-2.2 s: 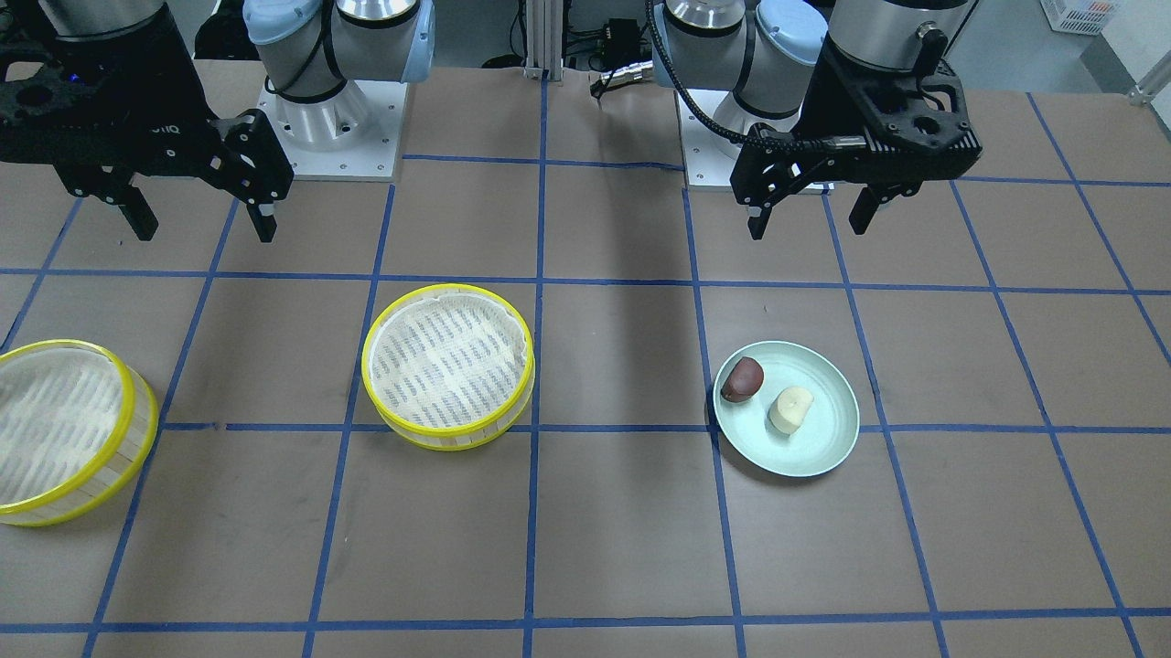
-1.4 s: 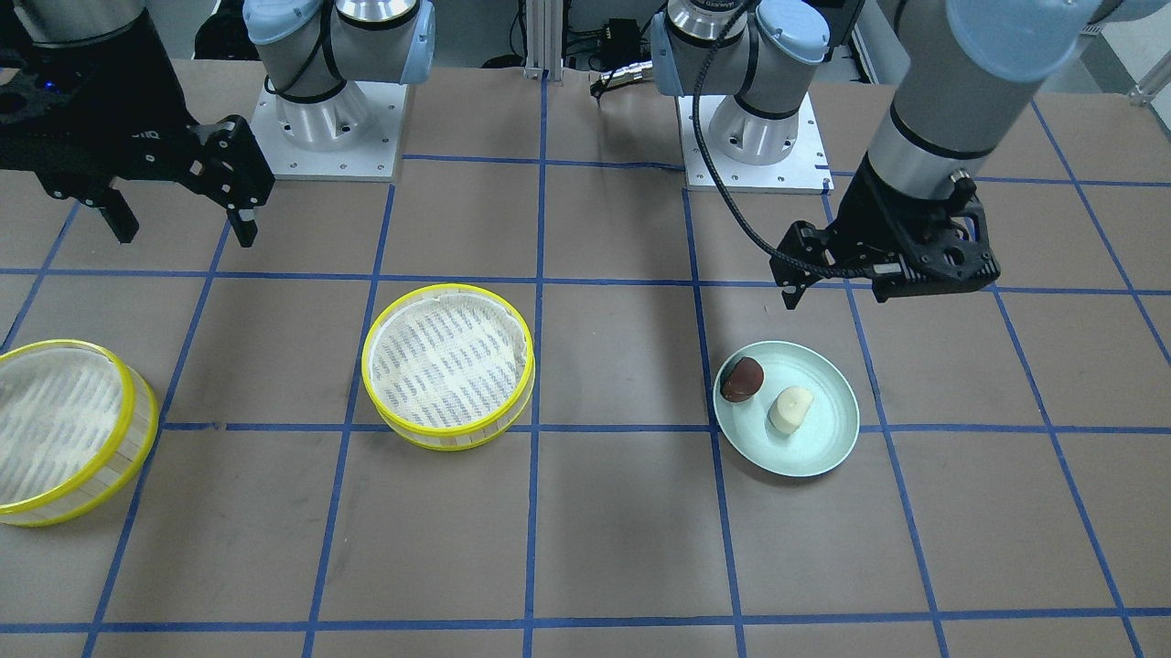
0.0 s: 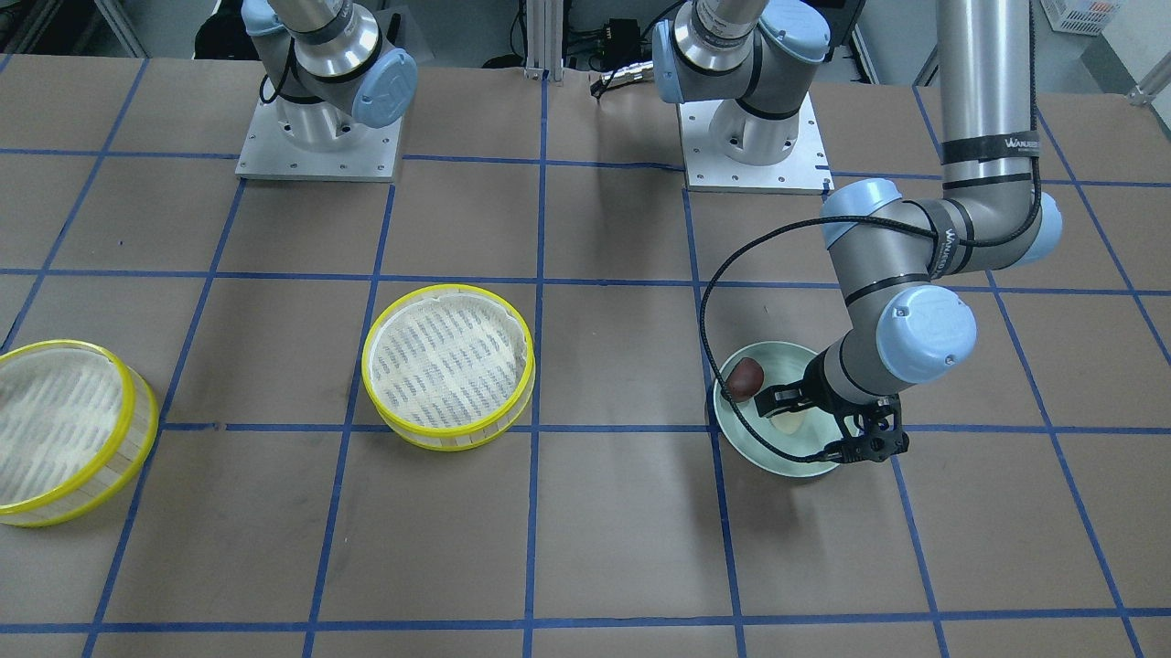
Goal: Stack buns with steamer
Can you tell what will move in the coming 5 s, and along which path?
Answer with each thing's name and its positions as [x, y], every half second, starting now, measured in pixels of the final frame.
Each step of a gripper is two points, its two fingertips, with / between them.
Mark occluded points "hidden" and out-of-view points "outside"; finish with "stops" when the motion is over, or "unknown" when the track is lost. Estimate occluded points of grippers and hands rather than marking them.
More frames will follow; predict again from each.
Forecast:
white bun: [790, 409] [799, 420] [809, 431] [697, 388] [559, 336] [498, 336] [457, 338] [448, 344] [452, 351] [456, 358] [459, 364]
yellow-rimmed steamer tray: [60, 431] [60, 431] [60, 431] [61, 431] [63, 429] [68, 401] [88, 375] [139, 354] [214, 339] [289, 325] [357, 317]
robot's left gripper: [824, 400]/[768, 411] [815, 403]/[770, 412] [804, 419]/[793, 421] [758, 401]/[748, 403] [554, 325]/[547, 327] [481, 321]/[475, 322] [474, 330]/[449, 335] [491, 321]/[430, 331] [509, 323]/[438, 329] [628, 349]/[552, 355] [748, 375]/[673, 377]
robot's right gripper: outside outside outside outside outside outside outside [38, 341]/[31, 340] [93, 328]/[86, 327] [171, 306]/[164, 305] [288, 290]/[282, 289]

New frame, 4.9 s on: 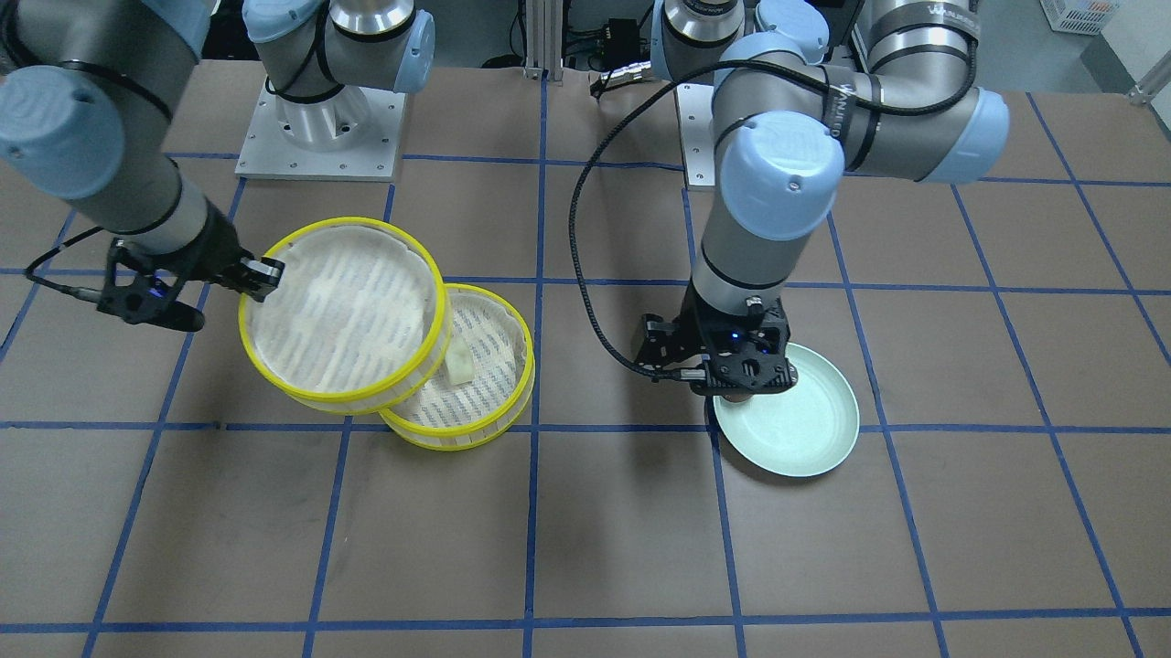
brown bun: [741, 378] [741, 378] [741, 378] [741, 378] [741, 378] [740, 383] [741, 388] [757, 391] [772, 394] [778, 395] [776, 384]
yellow-rimmed steamer tray: [346, 314] [393, 324] [437, 333] [437, 337] stops
robot's left gripper: [726, 372]/[650, 375] [784, 382]/[711, 382] [798, 379]/[732, 383] [785, 380]/[724, 384] [775, 377]/[717, 382] [752, 380]/[725, 382] [747, 384]/[739, 385] [770, 396]/[761, 397] [778, 388]/[770, 389] stops
robot's right gripper: [259, 294]/[252, 292] [340, 292]/[334, 290] [363, 300]/[357, 298] [364, 304]/[359, 302] [364, 311]/[358, 309] [366, 315]/[360, 313] [366, 316]/[361, 314] [366, 316]/[360, 314] [367, 316]/[360, 313] [376, 318]/[353, 310] [383, 319]/[334, 301]

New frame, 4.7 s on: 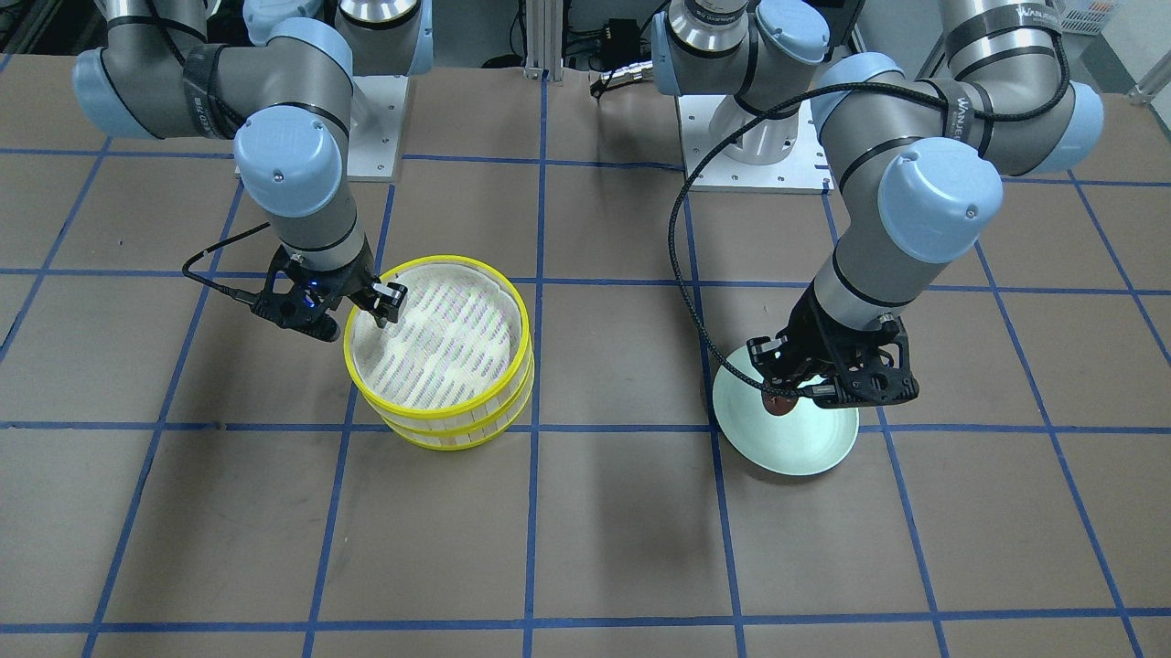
brown bun: [778, 395] [774, 375] [706, 353] [597, 328] [488, 304] [479, 303] [492, 307] stops
robot's left gripper: [781, 387]/[774, 388] [782, 376]/[775, 377] [712, 327]/[704, 328] [562, 279]/[555, 281] [475, 287]/[466, 289] [478, 296]/[447, 302] [495, 287]/[429, 300] [553, 278]/[476, 288] [702, 238]/[619, 246] [833, 208]/[743, 217] [872, 223]/[780, 232]
robot's right gripper: [379, 318]/[348, 307] [378, 314]/[314, 291] [356, 245]/[276, 221] [337, 184]/[250, 163] [337, 181]/[249, 161] [337, 183]/[243, 170] [333, 183]/[237, 175] [333, 181]/[237, 173] [332, 181]/[235, 172] [325, 173]/[227, 163] [320, 171]/[221, 161]

